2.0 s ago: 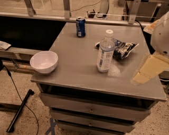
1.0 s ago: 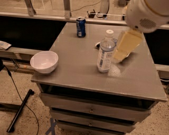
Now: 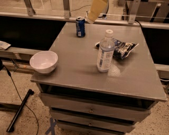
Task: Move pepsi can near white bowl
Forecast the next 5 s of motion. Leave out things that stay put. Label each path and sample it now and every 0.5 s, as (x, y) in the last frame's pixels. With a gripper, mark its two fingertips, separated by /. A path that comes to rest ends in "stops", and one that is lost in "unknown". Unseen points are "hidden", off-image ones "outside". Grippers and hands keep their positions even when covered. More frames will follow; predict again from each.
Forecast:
robot gripper with yellow fingers: (90, 22)/(88, 19) (92, 25)/(91, 22) (95, 27)/(94, 25) (92, 24)/(91, 22) (87, 20)/(87, 18) (78, 20)/(81, 17) (73, 20)/(77, 16) (67, 20)/(75, 15) (63, 24)/(74, 16) (66, 27)/(80, 20) (69, 28)/(83, 22)

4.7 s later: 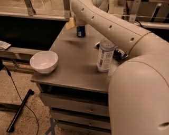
blue pepsi can: (81, 27) (81, 27) (81, 27) (81, 26) (78, 24) (75, 20) (69, 16) (63, 14) (62, 16) (61, 20) (59, 23)
robot gripper with yellow fingers: (67, 28)/(82, 21) (70, 28)/(83, 22) (72, 27)/(84, 23) (74, 26)/(85, 23) (72, 23)/(83, 20) (68, 19)/(79, 16) (61, 15)/(73, 11) (56, 13)/(67, 9) (55, 16)/(66, 12) (53, 21)/(65, 16) (51, 24)/(63, 18)

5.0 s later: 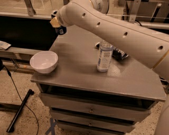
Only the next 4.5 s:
blue pepsi can: (59, 23) (57, 26) (53, 31) (51, 36) (52, 38) (53, 40) (53, 42) (54, 44) (55, 45) (54, 45)
robot gripper with yellow fingers: (51, 24)/(63, 18) (50, 27)/(61, 21) (46, 32)/(58, 26) (43, 38)/(55, 32) (44, 40)/(56, 34) (45, 42)/(57, 36) (46, 44)/(58, 38) (43, 47)/(60, 36) (42, 45)/(61, 31) (44, 39)/(61, 27)

